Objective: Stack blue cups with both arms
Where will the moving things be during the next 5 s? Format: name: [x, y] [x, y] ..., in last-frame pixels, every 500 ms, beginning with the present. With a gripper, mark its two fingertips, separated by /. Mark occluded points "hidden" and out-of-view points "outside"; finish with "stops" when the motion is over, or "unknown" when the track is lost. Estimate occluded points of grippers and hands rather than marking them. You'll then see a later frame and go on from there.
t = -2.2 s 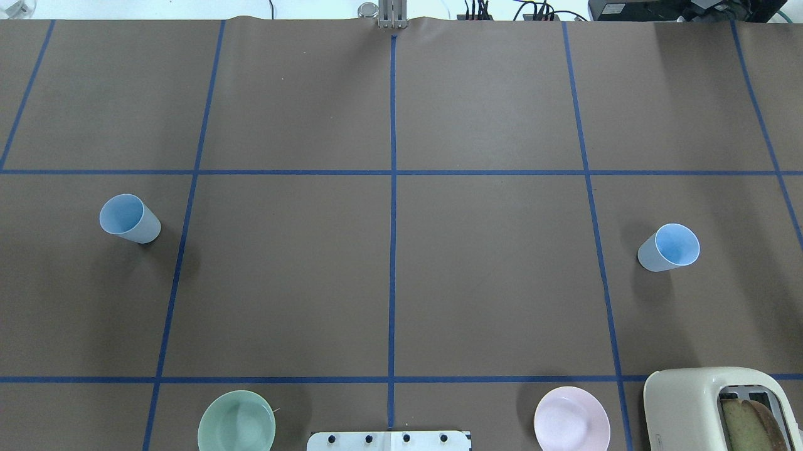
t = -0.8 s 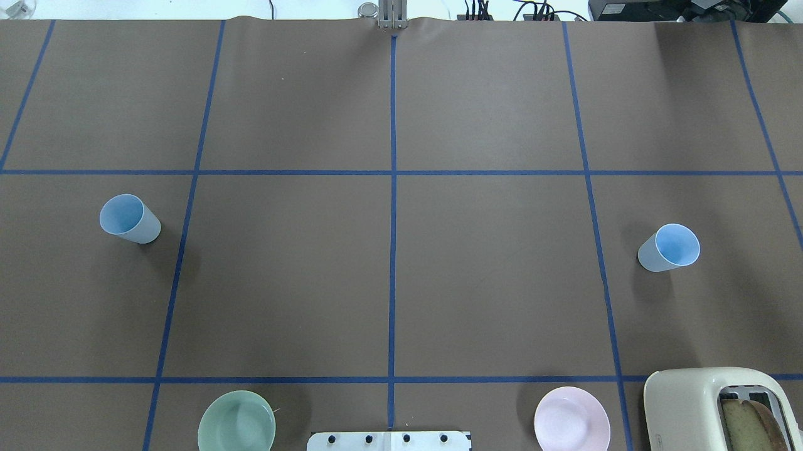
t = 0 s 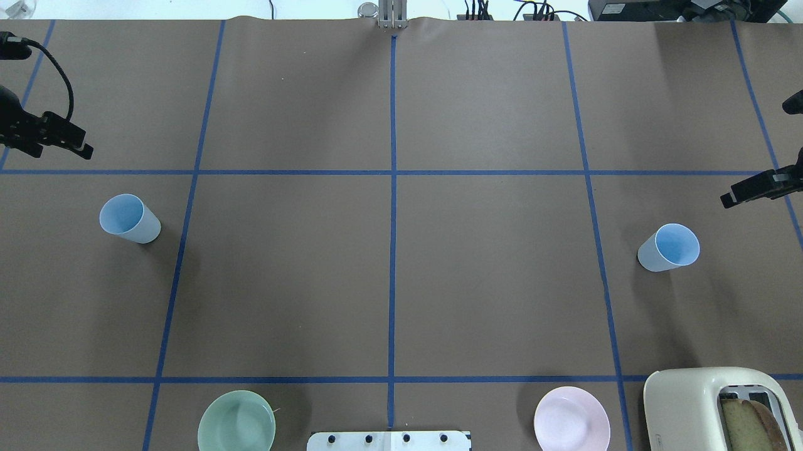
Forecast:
light blue cup: [129, 219] [129, 219] [129, 219] [129, 219] [129, 219] [129, 219] [129, 219] [136, 215] [149, 205] [162, 195] [192, 183]
robot's left gripper: [41, 153]/[88, 155] [54, 183]/[99, 187] [64, 197]/[109, 202] [71, 207]/[113, 212] [74, 208]/[114, 213] [81, 212]/[117, 216] [98, 214]/[119, 215] [108, 214]/[114, 214] [114, 211]/[116, 211] [133, 198]/[135, 198] [185, 180]/[187, 180]
robot's right gripper: [726, 202]/[769, 194] [716, 229]/[757, 218] [700, 246]/[739, 233] [688, 247]/[725, 234] [681, 243]/[714, 231] [676, 240]/[708, 228] [674, 243]/[701, 233] [679, 244]/[692, 239] [685, 242]/[687, 241] [689, 240]/[691, 239] [694, 235]/[695, 235]

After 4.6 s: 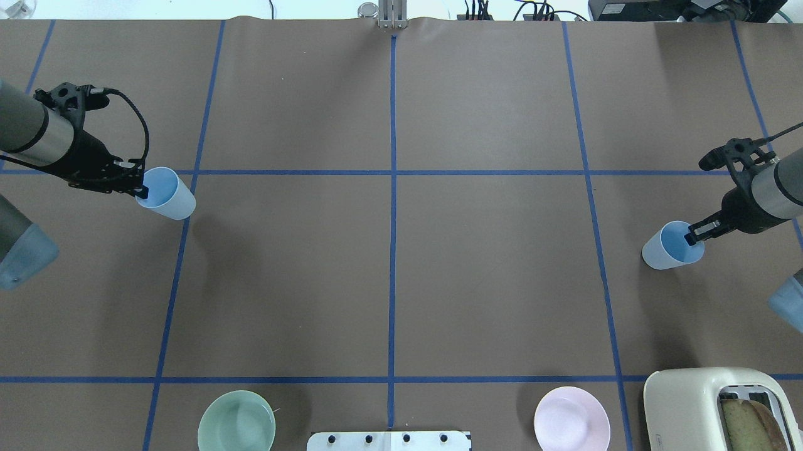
light blue cup: [166, 193] [200, 180] [271, 194] [344, 211] [375, 220] [387, 226] [393, 232] stops
light blue cup: [674, 244] [676, 242] [663, 214] [648, 185] [618, 162] [583, 150] [555, 153] [537, 155] [502, 165] [461, 178] [425, 190]
robot's left gripper: [143, 193]/[145, 193] [205, 181]/[207, 181] [285, 202]/[287, 202] [338, 216]/[339, 216] [358, 220]/[360, 219] [364, 227]/[366, 227] [371, 232]/[373, 232] [372, 231]/[375, 231] [336, 220]/[371, 215] [282, 180]/[327, 174] [228, 148]/[275, 145]
robot's right gripper: [690, 239]/[692, 239] [695, 233]/[696, 232] [689, 209]/[691, 209] [664, 174]/[666, 174] [632, 148]/[634, 148] [592, 146]/[594, 146] [577, 151]/[580, 150] [559, 152]/[561, 152] [528, 160]/[530, 160] [483, 176]/[485, 176] [442, 183]/[445, 183]

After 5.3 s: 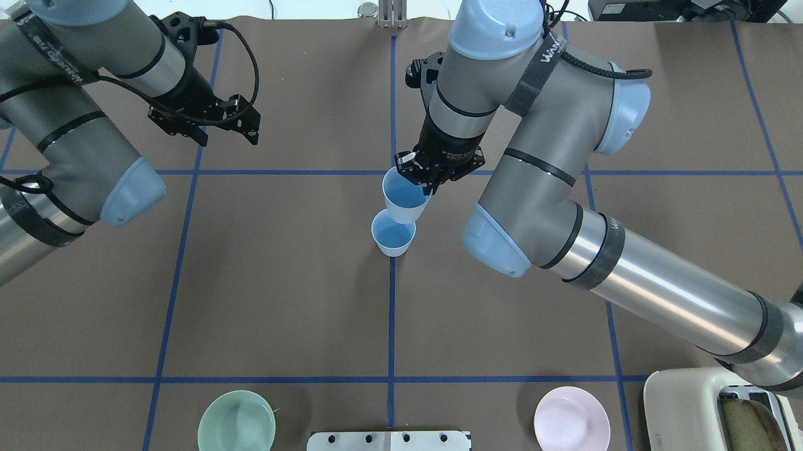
light blue cup: [405, 194] [401, 205] [396, 210] [396, 216] [394, 221] [392, 226] stops
robot's left gripper: [209, 141]/[255, 140] [196, 138]/[242, 137] [192, 139]/[238, 138] [191, 139]/[238, 138] [192, 139]/[238, 138] [192, 139]/[238, 138] [191, 138]/[238, 137] [185, 132]/[233, 130] [119, 96]/[167, 99] [10, 65]/[60, 77] outside
robot's right gripper: [429, 189]/[431, 189] [423, 202]/[425, 201] [417, 209]/[419, 209] [417, 214]/[419, 214] [417, 212]/[419, 211] [416, 211]/[418, 211] [408, 213]/[426, 210] [410, 204]/[459, 196] [533, 136]/[584, 133] [706, 99]/[763, 92] outside

